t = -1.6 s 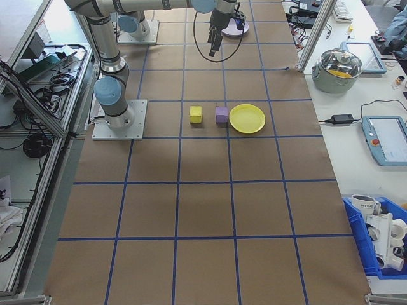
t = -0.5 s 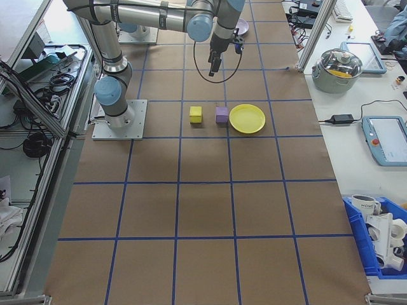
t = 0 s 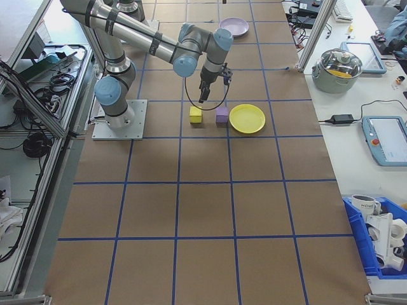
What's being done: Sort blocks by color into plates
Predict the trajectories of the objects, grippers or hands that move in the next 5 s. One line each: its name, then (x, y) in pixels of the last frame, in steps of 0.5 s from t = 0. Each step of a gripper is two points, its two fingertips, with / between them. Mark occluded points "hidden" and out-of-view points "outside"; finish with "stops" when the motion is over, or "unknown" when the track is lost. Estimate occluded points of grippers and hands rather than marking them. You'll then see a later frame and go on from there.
yellow block: (196, 114) (196, 114) (196, 114) (196, 114) (199, 112) (210, 108) (232, 109) (247, 111) (248, 114) stops
robot's right gripper: (202, 89)/(202, 102) (197, 99)/(196, 112) (197, 105)/(195, 117) (193, 112)/(192, 115) (197, 112)/(196, 115) (206, 102)/(206, 107) (234, 102)/(234, 107) (247, 106)/(248, 117) (248, 104)/(249, 117) (239, 98)/(239, 111) (227, 106)/(227, 118)

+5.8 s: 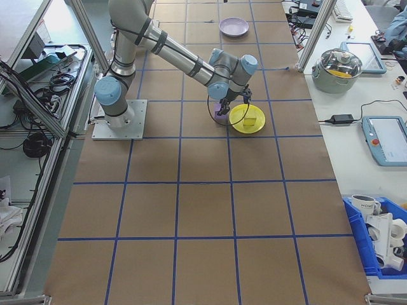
purple block: (221, 111) (217, 89) (212, 68) (209, 47) (211, 50) stops
robot's left gripper: outside/(226, 3) outside/(227, 3) outside/(227, 4) outside/(227, 4) outside/(227, 3) outside/(227, 7) (221, 14)/(222, 23) (214, 32)/(214, 40) (213, 40)/(213, 49) (213, 46)/(213, 54) (213, 53)/(213, 53)
robot's right gripper: (220, 108)/(220, 114) (214, 78)/(214, 85) (211, 49)/(210, 56) (210, 41)/(209, 52) (211, 41)/(210, 52) (222, 44)/(220, 55) (225, 49)/(222, 60) (222, 41)/(218, 53) stops

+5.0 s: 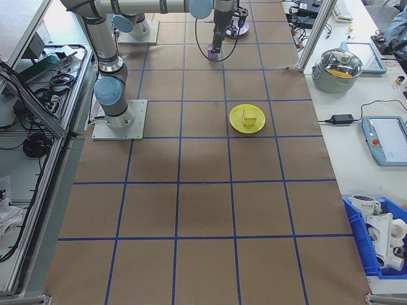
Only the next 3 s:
purple block: (212, 52) hidden hidden hidden hidden (232, 26) (232, 26)
robot's left gripper: (213, 53)/(213, 53) (216, 45)/(216, 45) (233, 20)/(233, 20) (238, 13)/(238, 13) (237, 12)/(236, 18) (234, 9)/(233, 17) (233, 1)/(233, 9)

